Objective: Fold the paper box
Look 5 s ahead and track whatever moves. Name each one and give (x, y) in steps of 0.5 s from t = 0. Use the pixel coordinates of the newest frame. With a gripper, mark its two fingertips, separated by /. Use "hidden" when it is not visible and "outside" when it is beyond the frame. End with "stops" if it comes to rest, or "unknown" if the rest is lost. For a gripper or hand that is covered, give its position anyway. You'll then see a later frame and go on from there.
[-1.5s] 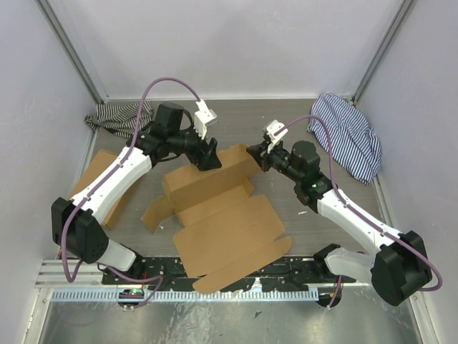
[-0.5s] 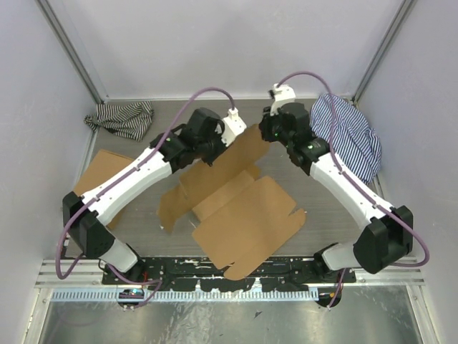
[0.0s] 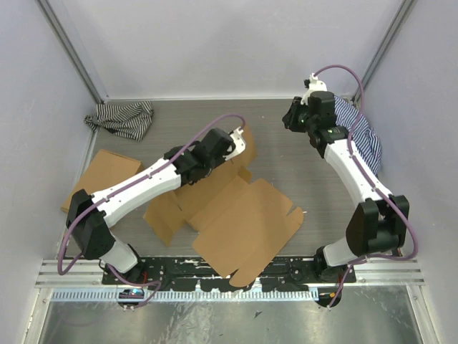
robot's left gripper: (204, 157)/(204, 157) (205, 159)/(205, 159) (207, 160)/(207, 160) (207, 160)/(207, 160) (210, 161)/(210, 161) (210, 163)/(210, 163) (212, 165)/(212, 165) stops
robot's right gripper: (285, 119)/(290, 119) (276, 117)/(280, 118) (255, 129)/(257, 130) (255, 143)/(258, 143) (252, 158)/(255, 157) (251, 171)/(256, 168) (241, 175)/(246, 170) (237, 174)/(242, 169) (234, 173)/(239, 168) (236, 169)/(236, 169) (233, 172)/(236, 169)

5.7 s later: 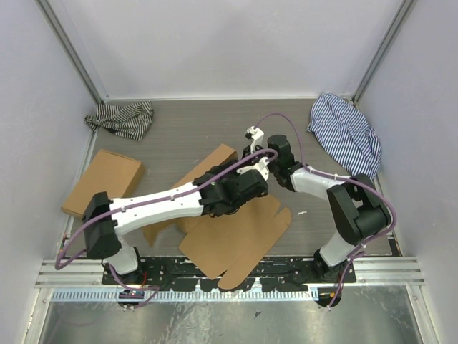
brown foldable paper box: (223, 216) (225, 216) (226, 216) (226, 216) (231, 214) (234, 212) (234, 212) (230, 209) (224, 204) (230, 205) (240, 205)
robot's left gripper: (214, 167)/(222, 180) (173, 133)/(191, 138) (193, 150)/(205, 155) (194, 151)/(205, 156) (196, 154)/(206, 158) (197, 155)/(207, 159) (198, 156)/(207, 160) (192, 156)/(203, 161) (185, 154)/(198, 159) (163, 147)/(178, 149) (136, 145)/(153, 141)
robot's right gripper: (234, 168)/(234, 168) (239, 168)/(240, 168) (240, 169)/(241, 168) (237, 172)/(242, 170) (234, 170)/(237, 168) (236, 168)/(236, 168) (236, 171)/(245, 168) (237, 168)/(242, 166) (244, 164)/(245, 164) (258, 165)/(258, 165) (271, 172)/(272, 172)

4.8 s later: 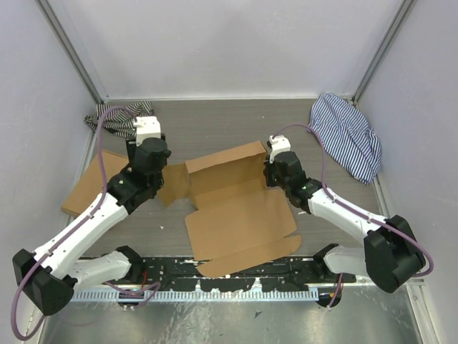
brown foldable paper box: (235, 207) (245, 202) (246, 200) (247, 200) (248, 201) (249, 203) (253, 205) (250, 204) (246, 202) (242, 201) (239, 203)
robot's left gripper: (138, 149)/(155, 147) (144, 152)/(160, 147) (164, 157)/(178, 154) (161, 154)/(175, 151) (172, 156)/(184, 156) (188, 169)/(199, 171) (197, 174)/(208, 178) (198, 179)/(209, 183) (203, 175)/(215, 178) (202, 171)/(212, 173) (202, 167)/(202, 167)
robot's right gripper: (265, 171)/(266, 171) (281, 171)/(282, 171) (283, 170)/(283, 170) (283, 170)/(283, 170) (283, 170)/(283, 170) (281, 170)/(281, 170) (281, 170)/(281, 170) (279, 171)/(280, 170) (278, 171)/(279, 171) (277, 172)/(278, 172) (276, 175)/(277, 175)

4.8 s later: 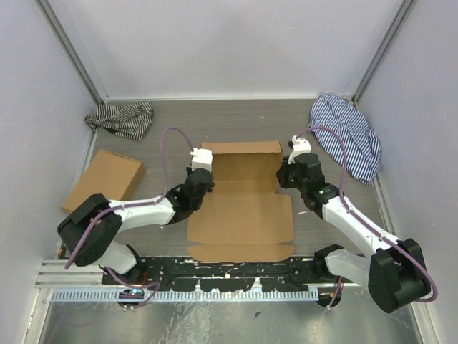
brown foldable paper box: (241, 202) (236, 203) (235, 207) (236, 211) (233, 204) (229, 200) (225, 197) (222, 194) stops
robot's left gripper: (203, 171)/(207, 172) (200, 168)/(200, 168) (185, 173)/(197, 173) (187, 177)/(194, 177) (189, 178)/(192, 178) (185, 175)/(188, 175) (180, 175)/(184, 176) (174, 175)/(177, 175) (170, 178)/(174, 178) (168, 180)/(172, 180) (167, 182)/(171, 182)
robot's right gripper: (277, 173)/(278, 173) (274, 176)/(275, 176) (272, 177)/(272, 177) (264, 177)/(269, 177) (260, 171)/(262, 171) (257, 164)/(257, 164) (255, 168)/(262, 168) (252, 162)/(262, 162) (247, 143)/(258, 139) (224, 131)/(234, 121) (221, 140)/(228, 130)

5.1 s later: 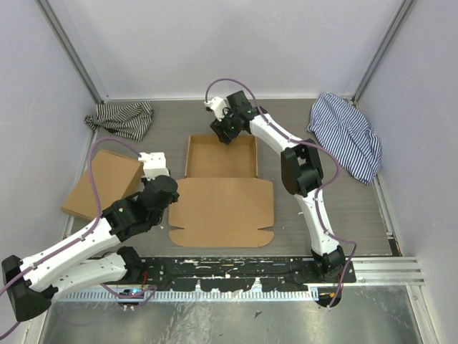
brown foldable paper box: (222, 194) (215, 188) (211, 165) (183, 194) (175, 203) (175, 203) (175, 203) (196, 189) (219, 175) (226, 170) (226, 170)
closed cardboard box: (103, 187) (100, 186) (89, 181) (88, 180) (87, 180) (87, 180) (87, 180) (90, 169) (93, 158) (94, 154) (94, 154)
robot's left gripper: (167, 182)/(171, 182) (167, 183)/(171, 182) (169, 184)/(173, 183) (170, 188)/(175, 187) (167, 189)/(172, 188) (162, 191)/(167, 190) (162, 192)/(167, 192) (170, 193)/(175, 192) (175, 192)/(185, 191) (181, 186)/(192, 185) (184, 191)/(194, 191)
robot's right gripper: (220, 141)/(228, 131) (229, 140)/(231, 139) (258, 187)/(264, 187) (214, 173)/(231, 170) (220, 152)/(236, 141) (202, 156)/(211, 142) (203, 170)/(210, 158) (233, 168)/(233, 167) (266, 188)/(269, 188) (260, 171)/(286, 175) (259, 174)/(274, 174)

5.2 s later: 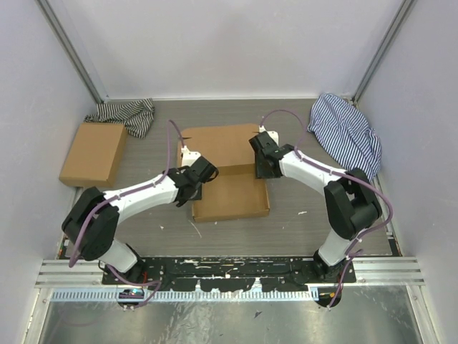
brown foldable paper box: (225, 171) (229, 170) (230, 170) (229, 170) (229, 169) (228, 169) (229, 175) (229, 179) stops
robot's left gripper: (184, 193)/(193, 193) (185, 182)/(200, 183) (158, 160)/(172, 152) (171, 164)/(183, 156) (178, 161)/(188, 154) (180, 156)/(185, 153) (184, 154)/(189, 152) (193, 155)/(199, 153) (196, 155)/(201, 154) (195, 156)/(202, 155) (195, 149)/(201, 148)
robot's right gripper: (262, 176)/(271, 176) (260, 178)/(275, 178) (276, 129)/(298, 138) (269, 143)/(286, 152) (263, 144)/(275, 151) (265, 149)/(270, 151) (264, 146)/(268, 147) (252, 153)/(257, 153) (249, 157)/(258, 156) (244, 158)/(258, 157) (244, 158)/(257, 156)

